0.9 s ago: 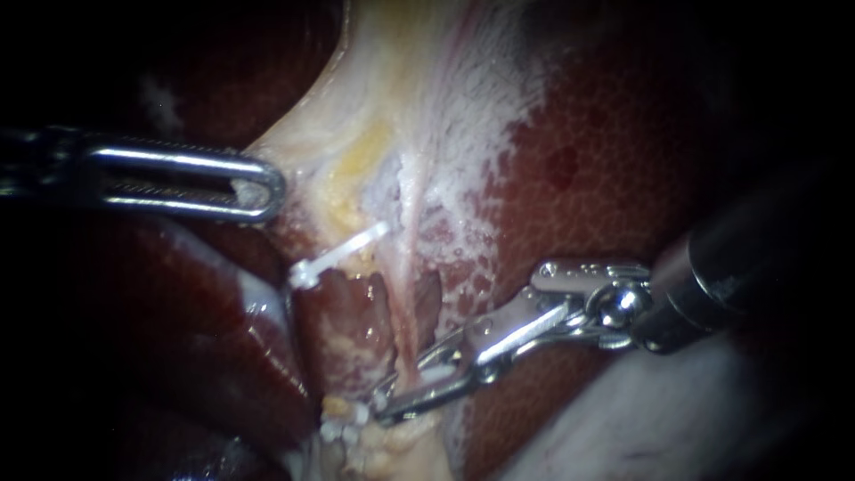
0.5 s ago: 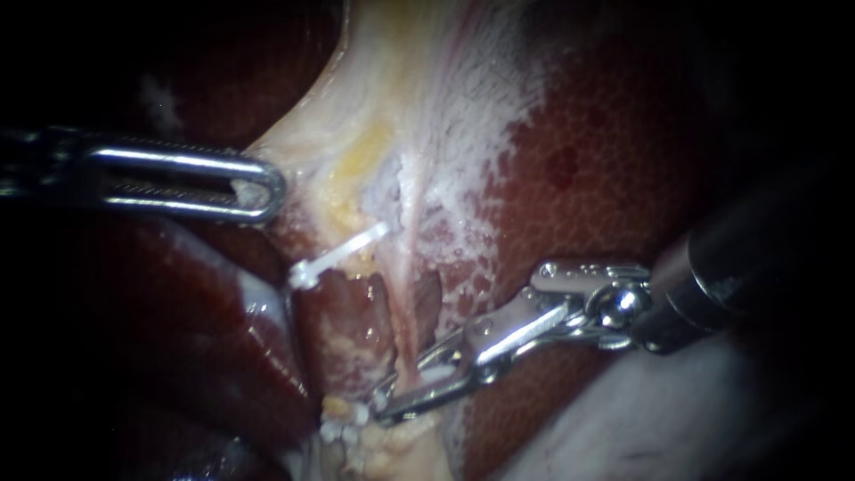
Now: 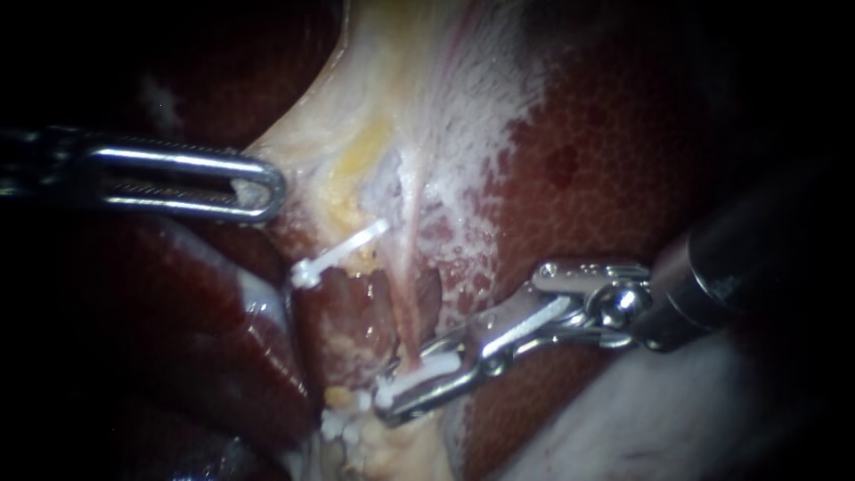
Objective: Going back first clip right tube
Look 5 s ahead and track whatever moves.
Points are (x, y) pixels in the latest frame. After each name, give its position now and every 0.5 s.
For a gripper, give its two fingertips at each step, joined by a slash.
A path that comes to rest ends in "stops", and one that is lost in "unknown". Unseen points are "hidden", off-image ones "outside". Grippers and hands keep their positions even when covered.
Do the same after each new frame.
white surgical clip: (415, 377) (414, 369) (409, 367) (399, 369) (390, 366) (397, 360) (404, 361) (410, 363) (415, 364) (418, 360) (419, 358)
right gripper: (378, 383)/(382, 418) (381, 363)/(397, 429) (374, 362)/(395, 436) (362, 365)/(387, 443) (353, 364)/(379, 440) (346, 352)/(374, 429) (373, 338)/(400, 420) (408, 325)/(434, 411) (451, 298)/(476, 390) (507, 252)/(532, 349) (551, 215)/(574, 316)

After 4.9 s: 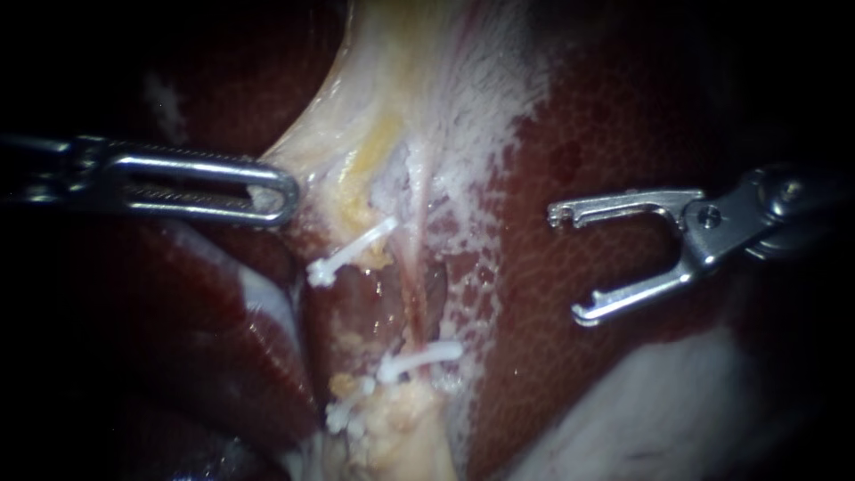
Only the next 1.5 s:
pale gallbladder with clipped duct: (370, 132) (371, 132) (393, 131) (409, 131)
left gripper: (298, 195)/(293, 204) (299, 194)/(294, 203) (333, 200)/(327, 210) (369, 207)/(363, 216)

